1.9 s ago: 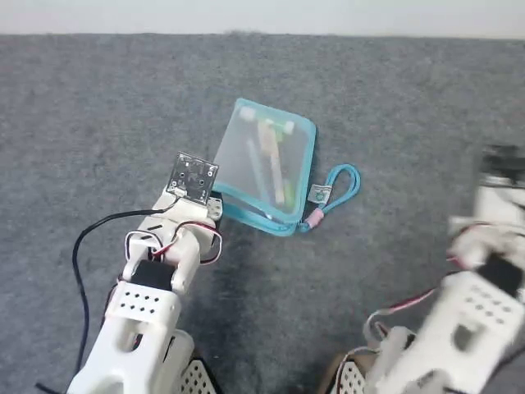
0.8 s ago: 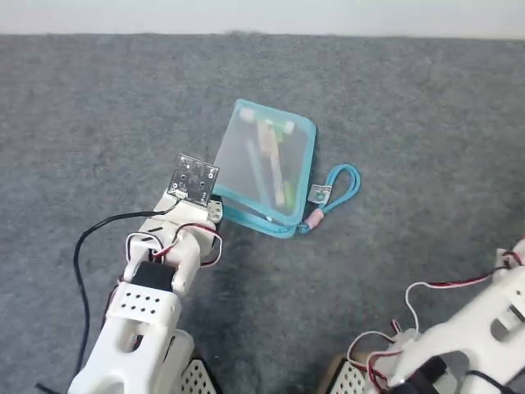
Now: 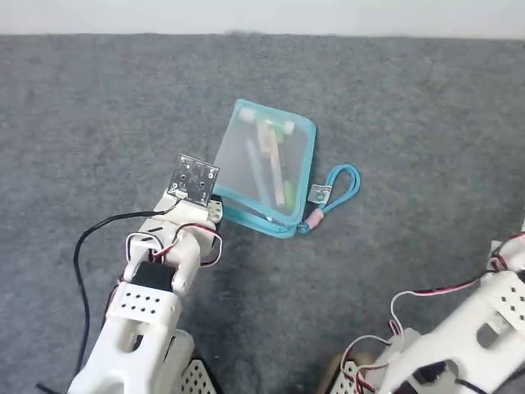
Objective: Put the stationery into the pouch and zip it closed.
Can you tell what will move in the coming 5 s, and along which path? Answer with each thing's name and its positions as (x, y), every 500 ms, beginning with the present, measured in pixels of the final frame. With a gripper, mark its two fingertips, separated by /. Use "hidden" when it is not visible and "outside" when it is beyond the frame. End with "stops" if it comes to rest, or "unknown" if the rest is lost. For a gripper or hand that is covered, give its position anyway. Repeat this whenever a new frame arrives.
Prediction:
clear mesh pouch with blue trim: (264, 167) (264, 167) (264, 167) (264, 167) (264, 167) (263, 160) (269, 162) (281, 172) (273, 170) (246, 171) (246, 171)
blue zipper pull strap: (333, 195) (333, 195) (333, 195) (333, 195) (333, 195) (334, 193) (333, 192) (328, 199) (325, 203) (323, 209) (324, 209)
left gripper: (209, 187)/(214, 190) (209, 187)/(214, 190) (209, 187)/(214, 190) (209, 187)/(214, 190) (209, 187)/(214, 190) (208, 184)/(213, 186) (200, 175)/(206, 178) (211, 180)/(216, 182) (203, 180)/(208, 183) (185, 183)/(191, 185) (185, 183)/(191, 185)
right gripper: outside (400, 178)/(420, 172) (349, 201)/(373, 188) (292, 226)/(317, 202) (276, 219)/(300, 193) (276, 192)/(286, 182) (274, 179)/(280, 174) (272, 187)/(278, 182) (275, 187)/(281, 182) (300, 199)/(313, 189) (285, 217)/(303, 199)

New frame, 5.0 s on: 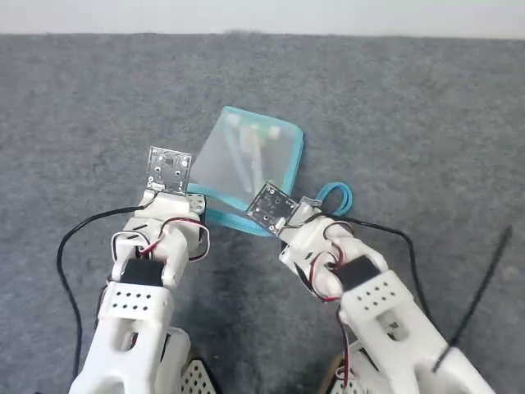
clear mesh pouch with blue trim: (246, 171) (246, 171) (246, 167) (256, 172) (258, 174) (259, 175) (259, 175) (259, 171) (260, 154) (260, 141) (255, 146)
blue zipper pull strap: (324, 209) (326, 207) (326, 217) (307, 248) (288, 274) (273, 296) (274, 297) (275, 290) (279, 256) (280, 230) (270, 232)
left gripper: (185, 183)/(191, 185) (185, 183)/(191, 185) (185, 183)/(191, 185) (195, 184)/(201, 185) (195, 185)/(201, 186) (195, 185)/(201, 187) (195, 185)/(201, 187) (195, 185)/(203, 186) (193, 180)/(214, 183) (196, 179)/(226, 183) (215, 189)/(245, 198)
right gripper: (285, 217)/(303, 199) (275, 205)/(292, 189) (276, 199)/(283, 194) (276, 223)/(283, 218) (250, 247)/(258, 238) (237, 260)/(251, 245) (274, 231)/(300, 208) (273, 220)/(293, 198) (288, 189)/(301, 176) (298, 165)/(304, 160) (285, 167)/(292, 163)

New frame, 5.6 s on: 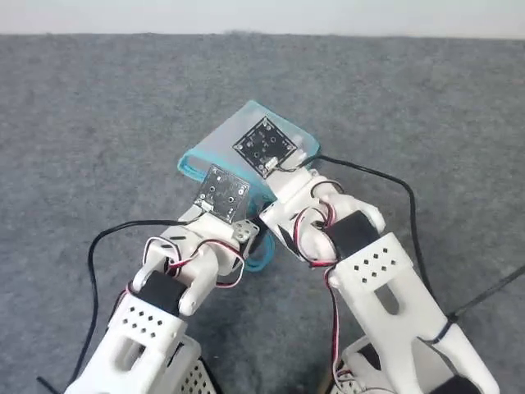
clear mesh pouch with blue trim: (249, 153) (253, 153) (265, 153) (262, 158) (262, 158) (263, 158) (264, 156) (273, 152) (305, 158) (317, 158) (311, 170)
blue zipper pull strap: (258, 234) (232, 230) (204, 223) (192, 220) (194, 220) (195, 218) (195, 218) (196, 218) (207, 225) (213, 228) (216, 230)
left gripper: (239, 201)/(267, 217) (233, 199)/(245, 206) (218, 192)/(223, 195) (206, 187)/(212, 190) (209, 187)/(215, 190) (210, 187)/(216, 190) (210, 187)/(216, 190) (210, 187)/(216, 190) (218, 190)/(225, 195) (223, 192)/(240, 200) (225, 192)/(248, 202)
right gripper: (270, 171)/(276, 166) (275, 175)/(282, 170) (297, 174)/(305, 169) (345, 172)/(358, 167) (301, 186)/(320, 173) (273, 213)/(291, 186) (263, 198)/(281, 178) (284, 182)/(290, 177) (326, 179)/(333, 174) (346, 175)/(355, 171) (340, 182)/(359, 175)

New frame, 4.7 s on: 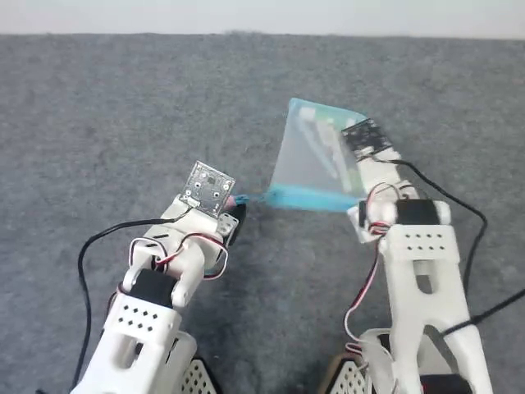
clear mesh pouch with blue trim: (322, 158) (311, 172) stops
blue zipper pull strap: (216, 230) (222, 237) (223, 251) (209, 256) stops
left gripper: (225, 192)/(246, 203) (238, 205)/(255, 213) (234, 206)/(250, 212) (199, 180)/(226, 184) (194, 182)/(221, 187) (169, 189)/(198, 192) (145, 197)/(175, 198) (139, 200)/(168, 201) (145, 201)/(172, 203) (151, 206)/(177, 209) (157, 227)/(180, 232)
right gripper: (354, 174)/(364, 170) (340, 182)/(359, 175) (342, 183)/(361, 176) (348, 196)/(365, 190) (354, 220)/(370, 214) (361, 229)/(375, 223) (367, 237)/(380, 232) (370, 242)/(381, 237) (369, 244)/(379, 240) stops

